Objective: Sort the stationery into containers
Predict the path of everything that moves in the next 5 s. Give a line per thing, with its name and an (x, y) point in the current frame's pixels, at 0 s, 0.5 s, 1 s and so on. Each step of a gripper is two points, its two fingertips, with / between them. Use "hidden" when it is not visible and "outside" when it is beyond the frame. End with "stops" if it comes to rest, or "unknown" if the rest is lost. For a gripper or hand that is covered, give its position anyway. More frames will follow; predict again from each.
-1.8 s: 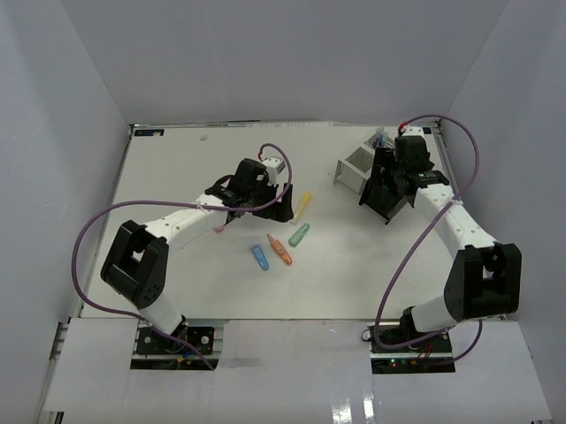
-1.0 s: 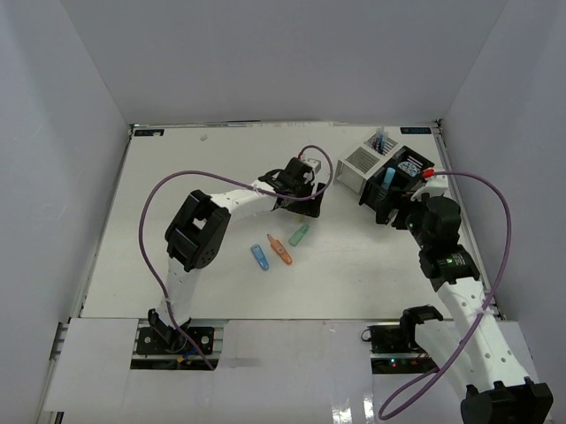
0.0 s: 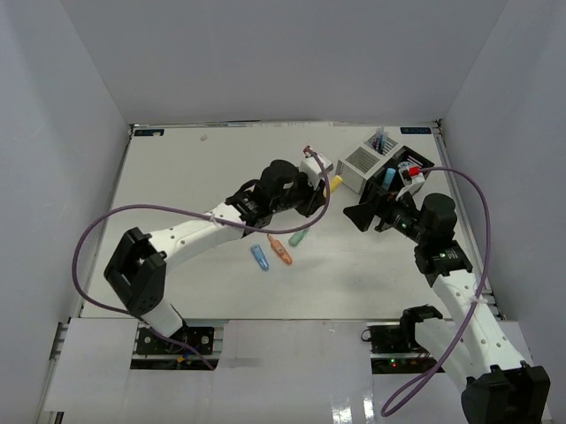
yellow highlighter: (328, 191) (335, 200) (338, 206) (358, 192) (389, 181) (392, 184) (397, 187) (397, 187) (397, 187) (397, 187) hidden
orange-capped highlighter: hidden (243, 196) (243, 196) (243, 196) (243, 196) (243, 196) (243, 196) (243, 196) (246, 195) (261, 198) (301, 193)
robot's left gripper: (320, 195)/(325, 200) (329, 204)/(334, 210) (331, 212)/(335, 219) (303, 189)/(326, 207) (232, 187)/(259, 191) (230, 187)/(258, 191) (229, 190)/(255, 196) (231, 182)/(254, 190) (236, 197)/(251, 204) (253, 206)/(258, 210) (293, 197)/(298, 203)
robot's right gripper: (345, 208)/(363, 203) (334, 204)/(349, 198) (334, 199)/(337, 198) (359, 179)/(364, 179) (396, 160)/(403, 161) (391, 166)/(405, 169) (382, 159)/(411, 162) (366, 193)/(392, 190) (364, 197)/(389, 193) (361, 199)/(385, 195) (342, 203)/(361, 197)

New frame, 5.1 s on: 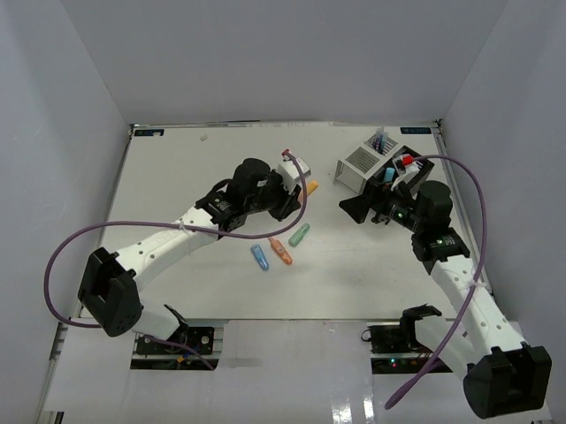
orange-capped highlighter: (306, 193) (307, 209) (305, 197) (305, 197) (352, 169) hidden (391, 184) hidden (392, 184) stops
robot's left gripper: (295, 199)/(300, 204) (296, 216)/(301, 222) (297, 205)/(302, 211) (296, 205)/(303, 212) (274, 193)/(301, 207) (236, 221)/(265, 226) (238, 230)/(266, 233) (239, 235)/(267, 238) (232, 238)/(260, 239) (220, 240)/(249, 242) (213, 241)/(242, 242)
robot's right gripper: (340, 202)/(358, 196) (313, 192)/(331, 186) (301, 199)/(315, 194) (303, 195)/(307, 194) (351, 164)/(356, 163) (395, 164)/(401, 165) (384, 172)/(401, 174) (347, 178)/(375, 178) (305, 228)/(330, 225) (294, 228)/(315, 226) (299, 228)/(306, 227)

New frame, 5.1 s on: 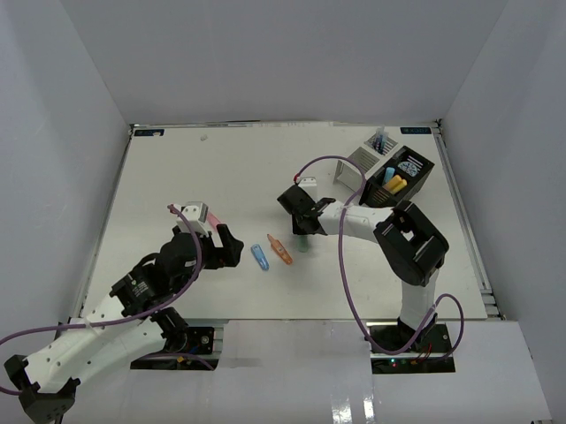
green correction tape: (302, 239) (309, 224) hidden hidden hidden hidden hidden hidden hidden hidden hidden
robot's left gripper: (213, 242)/(242, 242) (213, 242)/(241, 242) (213, 243)/(242, 243) (212, 244)/(241, 243) (211, 244)/(241, 243) (212, 245)/(242, 244) (232, 240)/(260, 250) (245, 238)/(261, 262) (251, 237)/(255, 264) (261, 239)/(262, 266) (266, 246)/(266, 272)
robot's right gripper: (300, 228)/(305, 227) (305, 223)/(311, 221) (343, 138)/(350, 138) (359, 128)/(365, 128) (359, 137)/(366, 136) (354, 132)/(385, 130) (352, 196)/(381, 190) (350, 218)/(377, 208) (347, 222)/(373, 211) stops

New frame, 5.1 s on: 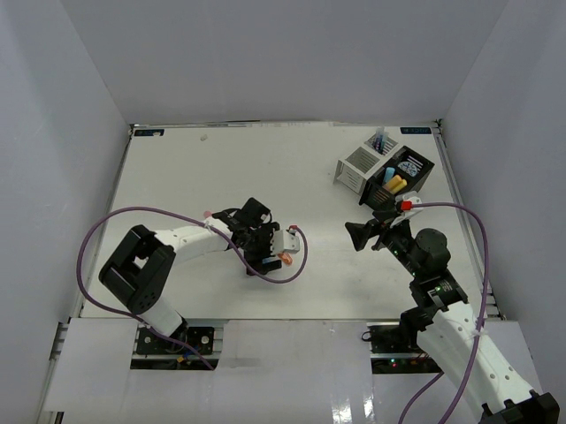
blue correction tape: (263, 261) (262, 261) (258, 265) (265, 252) (275, 235) (273, 232) (276, 230) (278, 230) (287, 218) (319, 180) (353, 143)
robot's left gripper: (265, 248)/(266, 273) (263, 254)/(266, 272) (261, 263)/(264, 270) (267, 252)/(271, 258) (279, 236)/(283, 242) (275, 230)/(280, 236) (276, 230)/(281, 236) (276, 229)/(281, 235) (271, 222)/(285, 240) (242, 222)/(268, 234) (208, 227)/(237, 228)
robot's right gripper: (347, 222)/(372, 212) (347, 222)/(372, 212) (346, 222)/(372, 212) (340, 227)/(364, 217) (314, 215)/(331, 210) (284, 226)/(300, 222) (276, 227)/(290, 223) (276, 226)/(282, 225) (279, 223)/(282, 222) (342, 155)/(345, 155) (360, 127)/(364, 128)

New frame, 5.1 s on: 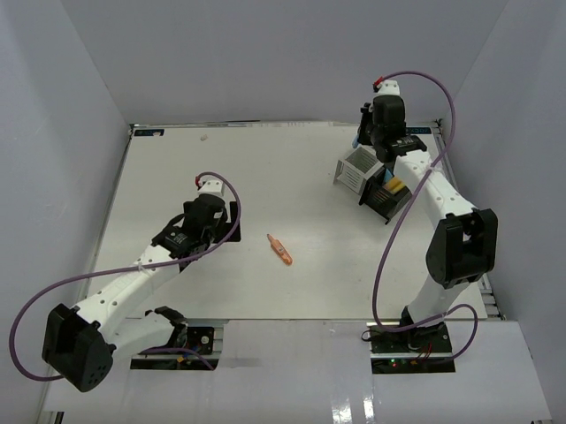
blue correction tape: (357, 139) (359, 160) hidden hidden hidden hidden hidden hidden hidden hidden hidden
pink correction tape: hidden hidden hidden hidden (213, 221) (227, 221) (269, 218) (295, 219) (302, 221) (306, 220) (331, 186)
robot's left gripper: (207, 227)/(236, 227) (204, 228)/(233, 226) (204, 235)/(232, 229) (205, 227)/(230, 215) (203, 226)/(223, 215) (210, 224)/(216, 220) (263, 216)/(271, 218) (294, 222)/(300, 228) (299, 219)/(304, 226) (299, 221)/(304, 228) (274, 212)/(299, 227)
robot's right gripper: (360, 129)/(364, 130) (362, 148)/(365, 148) (352, 151)/(379, 153) (363, 182)/(393, 181) (360, 201)/(389, 198) (360, 203)/(389, 200) (338, 216)/(360, 211) (317, 216)/(334, 211) (298, 219)/(313, 213) (299, 218)/(301, 218) (330, 184)/(333, 183)

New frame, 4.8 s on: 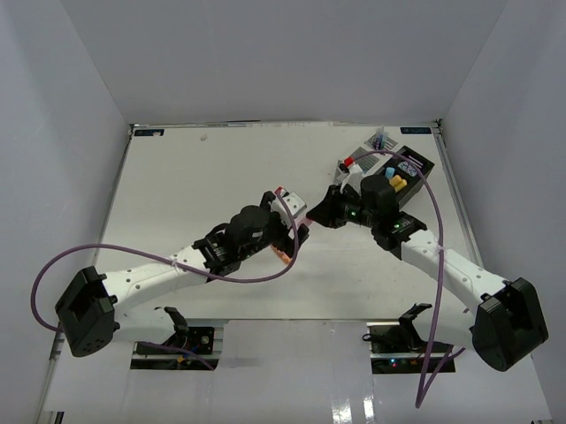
pink correction tape: (309, 220) (354, 152) (356, 160) hidden hidden (356, 166) stops
orange correction tape: (279, 250) (279, 250) (279, 250) (279, 250) (279, 250) (279, 250) (279, 250) (278, 249) (280, 240) (284, 231) (284, 223)
robot's left gripper: (286, 212)/(308, 234) (238, 212)/(266, 215) (225, 227)/(252, 226) (222, 229)/(248, 229) (220, 226)/(247, 226) (219, 226)/(246, 225) (219, 226)/(245, 225) (218, 225)/(245, 224) (232, 228)/(255, 224) (250, 231)/(265, 223) (261, 242)/(268, 225)
robot's right gripper: (307, 213)/(310, 212) (356, 143)/(360, 143) (360, 148)/(365, 148) (345, 148)/(372, 145) (312, 239)/(334, 227) (290, 263)/(309, 247) (283, 263)/(297, 250) (286, 258)/(291, 254) (287, 249)/(292, 245) (293, 244)/(298, 240) (291, 235)/(297, 231)

